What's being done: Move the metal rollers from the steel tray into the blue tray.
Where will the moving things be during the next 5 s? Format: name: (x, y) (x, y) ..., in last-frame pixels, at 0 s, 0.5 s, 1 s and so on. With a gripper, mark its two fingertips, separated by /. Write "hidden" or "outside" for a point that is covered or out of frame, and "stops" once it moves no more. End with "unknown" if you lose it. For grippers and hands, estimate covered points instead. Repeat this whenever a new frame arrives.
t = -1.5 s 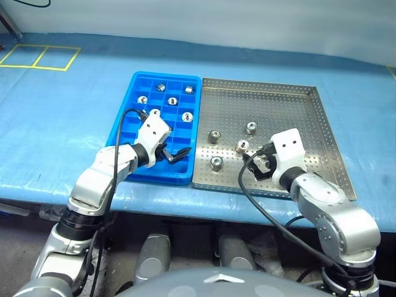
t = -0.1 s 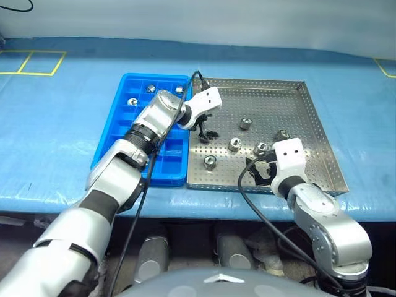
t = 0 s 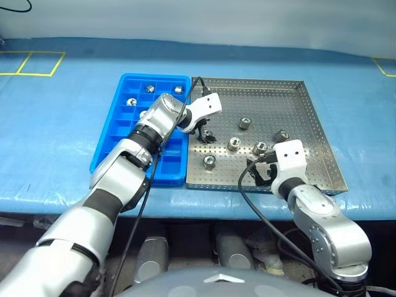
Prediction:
metal roller: (234, 144) (236, 144) (238, 144) (244, 146) (241, 145) (233, 143) (229, 142) (228, 137) (178, 95) (132, 123) (131, 121)
metal roller: (209, 161) (211, 162) (213, 162) (218, 163) (215, 162) (209, 161) (205, 161) (204, 161) (206, 161) (219, 165) (218, 165)
metal roller: (260, 148) hidden hidden hidden hidden hidden hidden (252, 145) hidden (273, 154) (272, 154)
metal roller: (282, 136) (283, 137) (284, 138) (290, 140) (289, 139) (279, 134) (274, 132) (272, 131) (275, 133) (293, 142) (293, 142)
metal roller: (207, 135) (206, 134) (204, 133) (207, 132) (205, 130) (197, 130) hidden hidden (193, 130) (211, 131) (210, 131)
metal roller: (244, 123) (246, 124) (248, 125) (254, 127) (251, 126) (243, 123) hidden hidden (238, 123) (257, 128) (256, 128)
left gripper: (210, 121)/(217, 140) (190, 107)/(196, 120) (170, 94)/(175, 100) (171, 98)/(175, 102) (220, 120)/(224, 123) (234, 129)/(237, 134) (232, 133)/(229, 144) (231, 132)/(227, 145) (174, 88)/(185, 99) (126, 121)/(139, 124) (127, 116)/(145, 121)
right gripper: (247, 158)/(272, 150) (239, 156)/(264, 146) (231, 153)/(255, 142) (223, 152)/(246, 139) (224, 153)/(248, 141) (228, 155)/(253, 144) (232, 154)/(257, 146) (234, 154)/(260, 147) (221, 150)/(246, 140) (196, 155)/(219, 135) (196, 156)/(219, 138)

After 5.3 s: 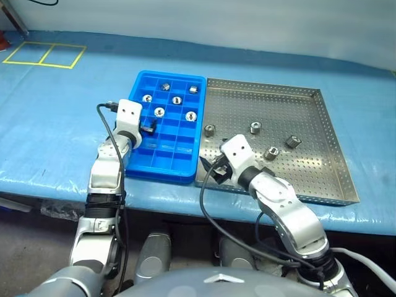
metal roller: (218, 164) (212, 161) (209, 161) (209, 161) (202, 125) (156, 111) (153, 125) (150, 139) (148, 141) stops
metal roller: (271, 153) (262, 149) (260, 148) (259, 148) (258, 148) (265, 150) (267, 151) (269, 153) hidden (264, 151) (249, 142)
metal roller: (293, 142) (283, 136) (279, 134) (278, 134) (277, 134) (284, 137) (287, 138) (289, 140) (289, 139) hidden (288, 139)
metal roller: (210, 131) (201, 130) hidden hidden (196, 131) (203, 130) stops
metal roller: (255, 127) (246, 125) (243, 124) (242, 124) (241, 124) (247, 126) (250, 126) (253, 127) (251, 127) (248, 126) hidden
left gripper: (128, 113)/(155, 120) (217, 118)/(223, 144) (215, 143)/(209, 165) (214, 154)/(206, 169) (201, 119)/(205, 130) (152, 105)/(163, 108) (145, 116)/(164, 120) (139, 126)/(165, 133) (173, 113)/(198, 125) (199, 129)/(222, 147) (183, 132)/(208, 147)
right gripper: (200, 157)/(223, 139) (234, 159)/(259, 147) (235, 159)/(260, 149) (234, 159)/(260, 148) (228, 157)/(253, 145) (207, 153)/(233, 137) (201, 156)/(224, 139) (194, 159)/(216, 140) (238, 140)/(264, 132) (249, 144)/(277, 140) (240, 137)/(258, 134)

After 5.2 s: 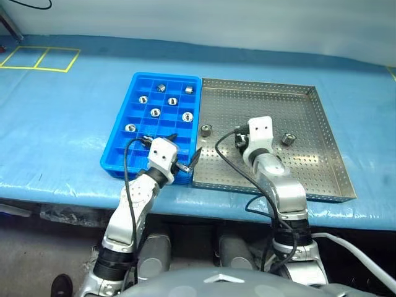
metal roller: (131, 128) (137, 126) (138, 126) (140, 125) (135, 127) (129, 129) (130, 129) (133, 128) (141, 125) (150, 123) (151, 123)
metal roller: (148, 142) hidden (157, 140) (159, 139) hidden (147, 143) (147, 143) hidden (158, 139) (166, 138) (167, 138)
metal roller: (243, 139) (197, 116) (178, 124) (177, 127) (172, 128) (166, 129) (167, 128) (170, 127) (173, 127) hidden (187, 126)
metal roller: (288, 139) (296, 144) (298, 144) (299, 145) (296, 142) (288, 139) (285, 136) (254, 126) (197, 124) (183, 135) (197, 139)
metal roller: (206, 131) hidden (214, 131) (216, 132) (211, 131) (205, 131) (206, 131) (208, 131) (216, 132) (225, 133) (226, 133)
metal roller: hidden (259, 129) (260, 130) (262, 131) (257, 128) (251, 126) (251, 126) (254, 128) (263, 131) (272, 134) (274, 135)
left gripper: (177, 134)/(202, 147) (161, 132)/(187, 144) (160, 133)/(186, 145) (160, 134)/(186, 147) (173, 130)/(199, 144) (182, 130)/(207, 145) (178, 130)/(203, 145) (163, 131)/(189, 143) (143, 136)/(171, 146) (136, 139)/(166, 150) (143, 137)/(172, 146)
right gripper: (236, 134)/(251, 132) (191, 115)/(204, 110) (172, 123)/(185, 117) (168, 126)/(187, 116) (254, 113)/(281, 111) (277, 128)/(303, 131) (274, 132)/(294, 134) (248, 125)/(261, 123) (191, 127)/(204, 119) (178, 139)/(189, 130) (197, 140)/(211, 130)

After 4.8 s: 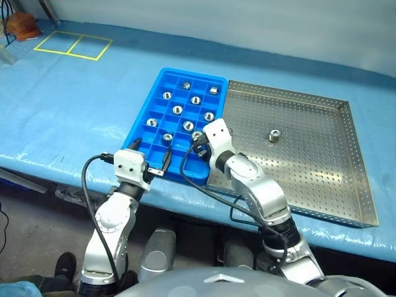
metal roller: (152, 123) (149, 123) (143, 125) (139, 126) (141, 125) (143, 125) (144, 124) (144, 124) (147, 124) (161, 121) (160, 123)
metal roller: (168, 138) (166, 138) (161, 139) (158, 140) (159, 139) (160, 139) (161, 139) (160, 139) (164, 139) (176, 137) (175, 140)
metal roller: (188, 126) (186, 126) (180, 127) (176, 127) (178, 126) (180, 126) (181, 126) (181, 126) (184, 127) (197, 126) (196, 129)
metal roller: (197, 137) (196, 143) (192, 146) (188, 146) (190, 145) (191, 145) (192, 145) (192, 145) (195, 145) hidden hidden
metal roller: (227, 133) (224, 133) (218, 132) (215, 132) (216, 132) (217, 132) (222, 130) (230, 114) (187, 123) (183, 151) (181, 163)
metal roller: (275, 135) (272, 135) hidden (262, 130) (264, 131) (266, 131) (267, 132) hidden (270, 134) (284, 140) (285, 141)
left gripper: (140, 138)/(171, 147) (146, 134)/(175, 145) (156, 130)/(184, 141) (163, 128)/(190, 141) (163, 129)/(189, 141) (161, 130)/(188, 141) (161, 131)/(188, 142) (158, 132)/(185, 144) (135, 147)/(165, 155) (132, 152)/(161, 159) (138, 147)/(168, 155)
right gripper: (192, 142)/(204, 132) (203, 137)/(222, 126) (220, 135)/(241, 122) (220, 141)/(240, 124) (214, 142)/(231, 125) (212, 140)/(226, 126) (215, 137)/(228, 125) (224, 118)/(236, 109) (181, 128)/(194, 118) (178, 156)/(189, 145) (175, 163)/(199, 145)

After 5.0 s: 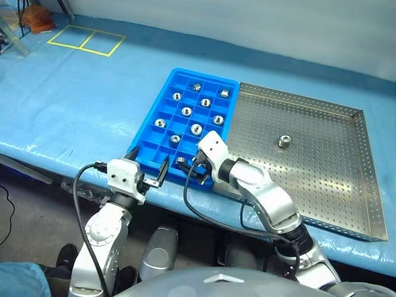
metal roller: (160, 123) hidden (118, 135) (98, 145) (82, 154) (77, 157) (75, 159) (76, 159) (92, 149) hidden hidden
metal roller: (175, 140) (163, 140) (142, 147) (120, 157) (105, 164) (101, 166) (99, 168) (100, 167) (114, 159) (140, 148) (153, 143)
metal roller: (196, 129) (183, 129) (161, 131) (138, 138) (124, 142) (120, 144) (117, 145) (118, 145) hidden (171, 129) (173, 129)
metal roller: hidden (194, 150) hidden (146, 156) (141, 157) (138, 159) (136, 160) (136, 160) (150, 155) (173, 149) (185, 148)
metal roller: (181, 163) (171, 163) hidden (126, 181) (121, 183) (118, 186) (116, 187) (117, 186) hidden (160, 165) (162, 164)
metal roller: (285, 141) (270, 134) (245, 125) hidden hidden hidden hidden hidden (175, 89) (152, 111) (130, 137)
left gripper: (138, 147)/(168, 155) (157, 115)/(184, 127) (210, 108)/(232, 124) (218, 108)/(238, 123) (212, 106)/(232, 119) (203, 106)/(225, 117) (195, 110)/(218, 118) (195, 114)/(212, 118) (180, 95)/(197, 98) (148, 103)/(167, 108) (126, 130)/(144, 136)
right gripper: (175, 163)/(199, 145) (214, 134)/(239, 124) (233, 150)/(260, 146) (242, 158)/(270, 157) (246, 160)/(274, 160) (246, 160)/(275, 160) (246, 159)/(275, 159) (245, 157)/(273, 156) (226, 149)/(254, 144) (199, 151)/(224, 138) (185, 161)/(207, 142)

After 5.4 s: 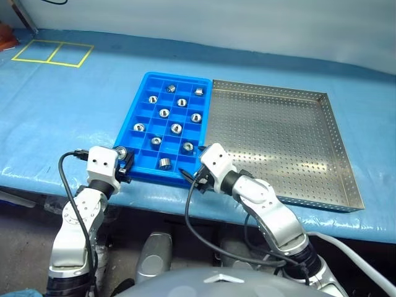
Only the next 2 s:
metal roller: (176, 129) (176, 129) (175, 129) (169, 130) (164, 130)
metal roller: (188, 147) (188, 147) (187, 147) (182, 148) (178, 148)
metal roller: (165, 163) (165, 163) (164, 164) (159, 165) (155, 166)
metal roller: (121, 153) (127, 158) hidden hidden hidden
left gripper: (116, 147)/(132, 152) (118, 138)/(142, 142) (125, 125)/(154, 130) (138, 121)/(167, 127) (142, 119)/(170, 126)
right gripper: (179, 168)/(199, 147) (179, 169)/(200, 148) (194, 163)/(218, 148) (223, 154)/(250, 148) (232, 154)/(259, 150)

